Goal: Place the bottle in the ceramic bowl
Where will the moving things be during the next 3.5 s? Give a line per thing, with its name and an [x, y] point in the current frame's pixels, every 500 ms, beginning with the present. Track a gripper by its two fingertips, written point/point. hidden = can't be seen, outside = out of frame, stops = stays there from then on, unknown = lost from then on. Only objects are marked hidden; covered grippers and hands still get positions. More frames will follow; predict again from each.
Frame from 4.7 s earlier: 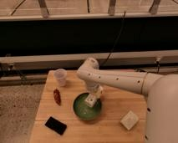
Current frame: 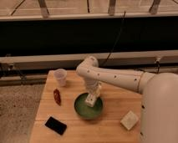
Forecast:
small white bottle: [92, 99] [92, 99] [92, 99] [92, 99] [92, 99] [92, 100] [90, 101] [89, 103]
robot's right gripper: [93, 94]/[91, 93] [93, 94]/[91, 93] [93, 94]/[90, 93] [93, 94]/[90, 93] [93, 94]/[90, 93] [93, 94]/[91, 93] [91, 94]/[90, 94] [94, 98]/[86, 96]

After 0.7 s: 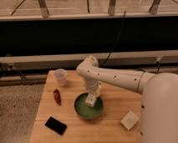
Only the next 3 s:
small white bottle: [92, 99] [92, 99] [92, 99] [92, 99] [91, 100] [90, 102] [89, 104]
robot's right gripper: [93, 94]/[91, 93] [93, 94]/[90, 93] [93, 94]/[90, 93] [93, 94]/[90, 93] [92, 93]/[91, 93] [92, 96]/[90, 95] [96, 100]/[83, 96]

